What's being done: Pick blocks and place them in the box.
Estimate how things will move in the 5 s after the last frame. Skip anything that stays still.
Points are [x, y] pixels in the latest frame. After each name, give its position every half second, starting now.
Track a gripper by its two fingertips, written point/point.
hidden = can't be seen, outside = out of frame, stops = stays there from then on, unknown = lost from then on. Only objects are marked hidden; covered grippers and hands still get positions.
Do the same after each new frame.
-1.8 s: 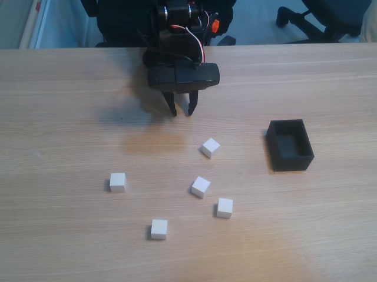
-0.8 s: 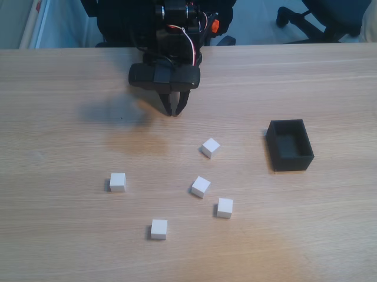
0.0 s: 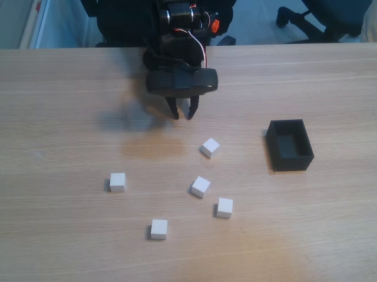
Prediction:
white cube: [210, 148] [211, 149] [211, 149] [212, 150] [213, 151] [212, 153] [236, 146] [266, 137] [290, 131] [292, 137] [292, 137]
gripper: [181, 122]/[187, 122] [194, 137]/[207, 134] [200, 145]/[214, 142] [207, 151]/[221, 147] [207, 155]/[221, 151] [210, 161]/[220, 158] [217, 160]/[224, 158] [275, 146]/[281, 143] [291, 136]/[300, 129] [242, 132]/[254, 127] [210, 148]/[227, 151]

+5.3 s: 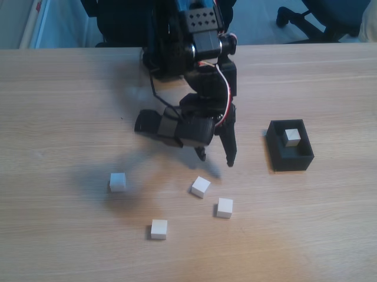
white cube: [201, 187] [201, 187] [201, 187] [208, 177] [263, 140] [292, 125] [290, 138] [289, 152] stops
gripper: [208, 164]/[228, 169] [196, 180]/[217, 185] [193, 191]/[212, 195] [197, 191]/[204, 192] [271, 148]/[278, 145] [289, 135]/[303, 128] [269, 145]/[283, 139] [235, 163]/[253, 163] [233, 173]/[251, 175] [224, 184]/[243, 184] [219, 199]/[239, 199]

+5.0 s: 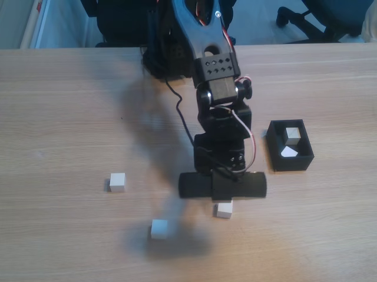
white cube: [224, 208] [224, 208] hidden hidden [287, 136] [294, 142] [294, 147] stops
gripper: [219, 199]/[239, 199] [214, 211]/[234, 212] [216, 215]/[223, 215] [238, 185]/[245, 185] [289, 137]/[296, 135] [281, 133]/[296, 131] [196, 140]/[211, 143] [172, 164]/[191, 165] [162, 197]/[183, 198] [150, 220]/[172, 221] [149, 233]/[171, 234]

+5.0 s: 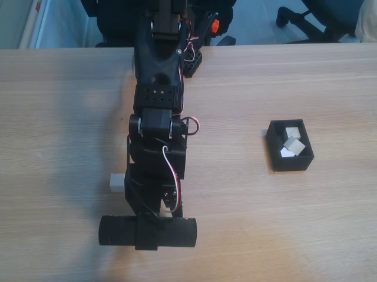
white cube: hidden hidden [177, 195] [260, 137] [293, 131] [292, 137] [292, 142] stops
white cube: [118, 182] [118, 182] [118, 182] [118, 182] [118, 182] [118, 182] [118, 182] hidden hidden hidden [126, 182]
gripper: [149, 233]/[171, 234] [148, 234]/[156, 235] [177, 190]/[184, 190] [260, 138]/[267, 136] [289, 134]/[305, 131] [251, 136]/[269, 136] [176, 138]/[196, 137] [127, 156]/[148, 155] [102, 177]/[123, 177] [104, 188]/[125, 188] [108, 193]/[128, 194]

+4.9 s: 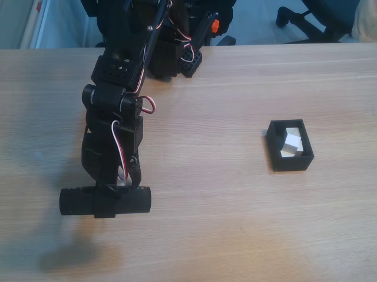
white cube: [123, 183] [139, 177] [154, 171] [185, 159] [260, 128] [282, 130] hidden [283, 143] stops
gripper: [110, 193]/[130, 193] [104, 192]/[119, 192] [114, 187]/[121, 187] [187, 160]/[195, 159] [262, 137]/[269, 135] [280, 133]/[288, 132] [293, 116]/[301, 114] [286, 121]/[302, 119] [231, 112]/[231, 112] [194, 122]/[194, 122] [180, 120]/[180, 120]

